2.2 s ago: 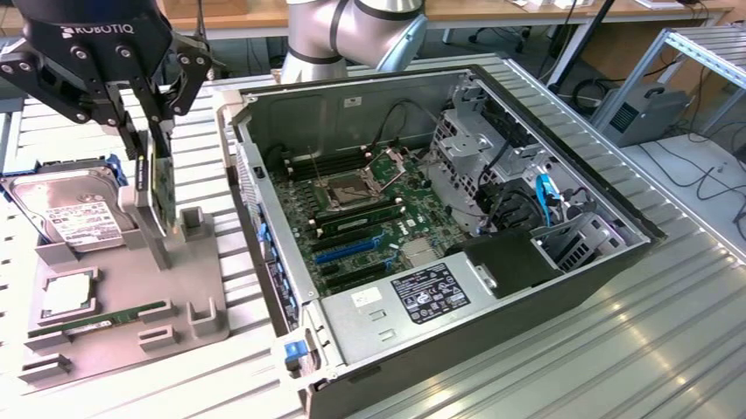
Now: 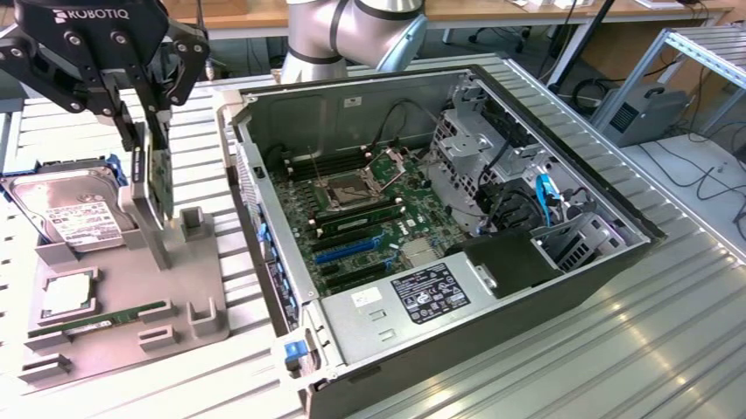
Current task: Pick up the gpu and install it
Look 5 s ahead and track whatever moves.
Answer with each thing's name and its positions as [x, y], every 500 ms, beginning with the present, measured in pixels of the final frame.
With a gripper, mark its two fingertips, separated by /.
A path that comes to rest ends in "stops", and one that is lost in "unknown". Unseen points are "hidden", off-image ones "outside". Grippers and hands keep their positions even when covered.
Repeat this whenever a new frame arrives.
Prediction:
graphics card: [150, 170] [151, 169] [151, 169] [151, 168] [152, 167] [156, 167] [160, 166] [163, 165] [167, 164] [170, 163] [173, 163]
gripper: [160, 143]/[138, 145] [159, 140]/[137, 143] [159, 139]/[136, 141] [159, 139]/[137, 141] [162, 138]/[140, 141] [166, 138]/[144, 140] [170, 137]/[148, 139] [173, 137]/[151, 139] [176, 136]/[154, 138] stops

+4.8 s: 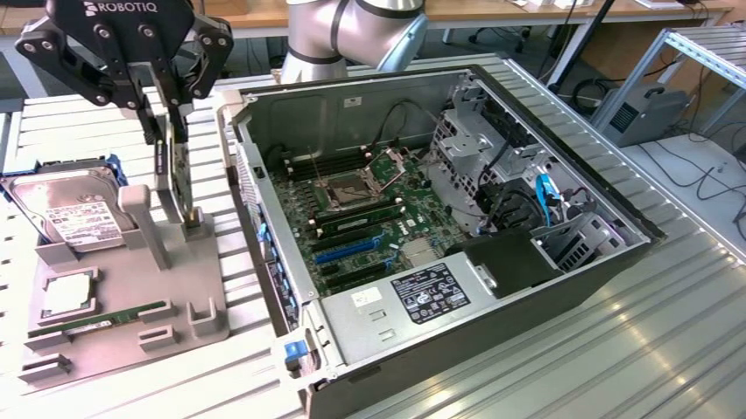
graphics card: [171, 163] [176, 162] [182, 161] [189, 159] [199, 157] [202, 155] [205, 154] [208, 154] [211, 153] stops
gripper: [180, 136]/[158, 138] [183, 135]/[162, 137] [190, 134]/[168, 136] [199, 133]/[177, 135] [209, 131]/[188, 133] [211, 131]/[190, 133] [213, 131]/[192, 133] [215, 130]/[195, 132] [218, 130]/[198, 132] stops

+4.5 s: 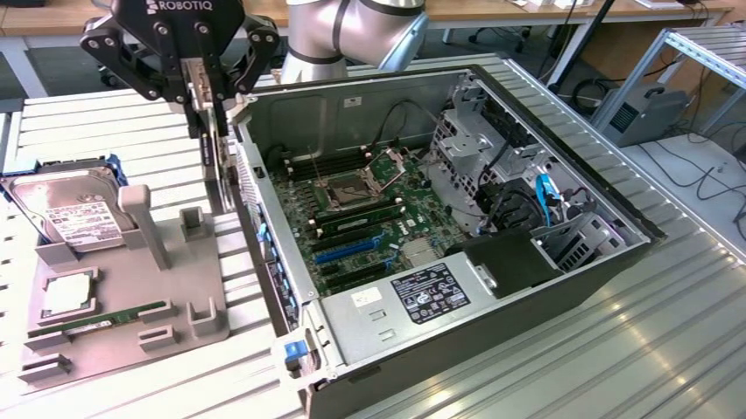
graphics card: [213, 152] [216, 152] [218, 151] [220, 151] [222, 150] [225, 149] [228, 149] [230, 149] [233, 148] [236, 148] [240, 148]
gripper: [220, 130]/[200, 132] [223, 129]/[203, 131] [226, 129]/[206, 131] [228, 129]/[208, 131] [231, 128]/[211, 130] [233, 128]/[213, 130] [235, 128]/[215, 130] [237, 128]/[217, 129] [239, 127]/[219, 129] [242, 127]/[223, 129] [246, 127]/[226, 129]

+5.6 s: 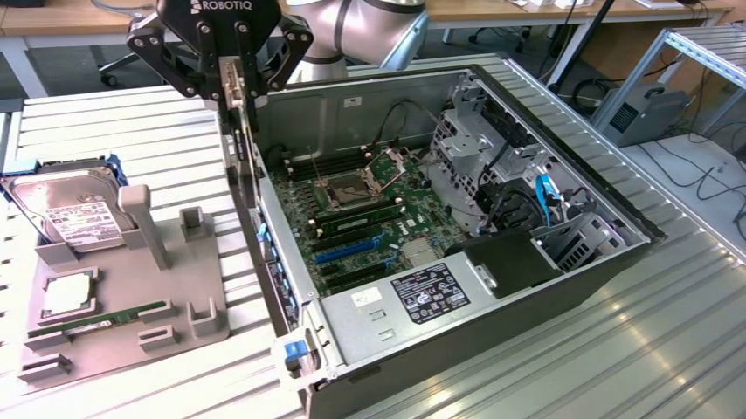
graphics card: [244, 147] [247, 146] [251, 145] [255, 145] [259, 144] [263, 144] [267, 143] [271, 143] [274, 142] [278, 142] [282, 142]
gripper: [250, 126]/[231, 128] [254, 126]/[235, 128] [258, 125]/[239, 127] [262, 125]/[243, 127] [266, 125]/[247, 126] [269, 124]/[250, 126] [273, 124]/[254, 125] [276, 123]/[257, 125] [279, 123]/[261, 125] [283, 122]/[265, 124] [287, 122]/[268, 124]

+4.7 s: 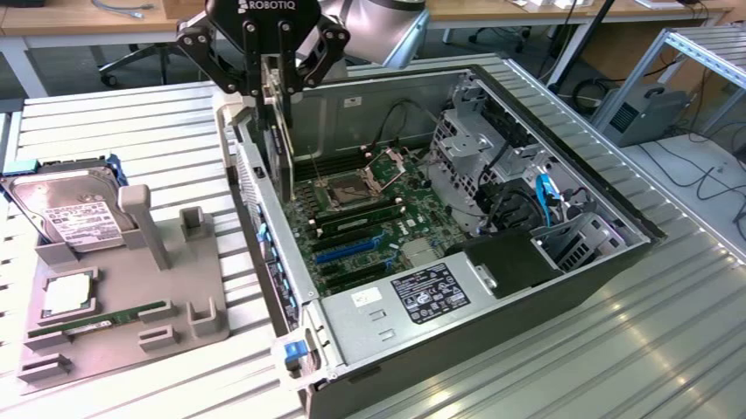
graphics card: [280, 142] [284, 142] [288, 141] [292, 141] [296, 141] [300, 141] [303, 140] [307, 140] [311, 140] stops
gripper: [284, 122]/[266, 124] [288, 122]/[270, 124] [292, 121]/[274, 123] [295, 121]/[277, 123] [298, 121]/[280, 122] [302, 120]/[284, 122] [305, 120]/[287, 122] [308, 120]/[290, 121] [312, 119]/[295, 121] [315, 119]/[298, 120] [318, 118]/[301, 120]

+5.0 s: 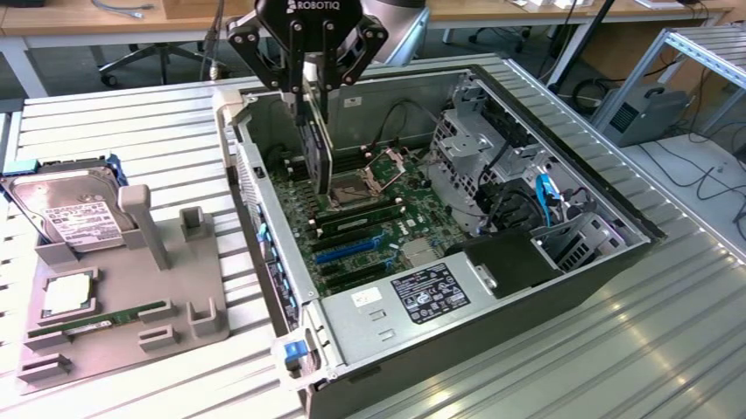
graphics card: [317, 140] [321, 140] [325, 140] [329, 141] [331, 142] [333, 143] [335, 145] [336, 147] [337, 149] stops
gripper: [318, 118]/[301, 120] [322, 118]/[305, 120] [326, 119]/[309, 120] [330, 119]/[314, 121] [333, 121]/[317, 122] [335, 122]/[318, 124] [336, 124]/[320, 126] [337, 125]/[321, 127] stops

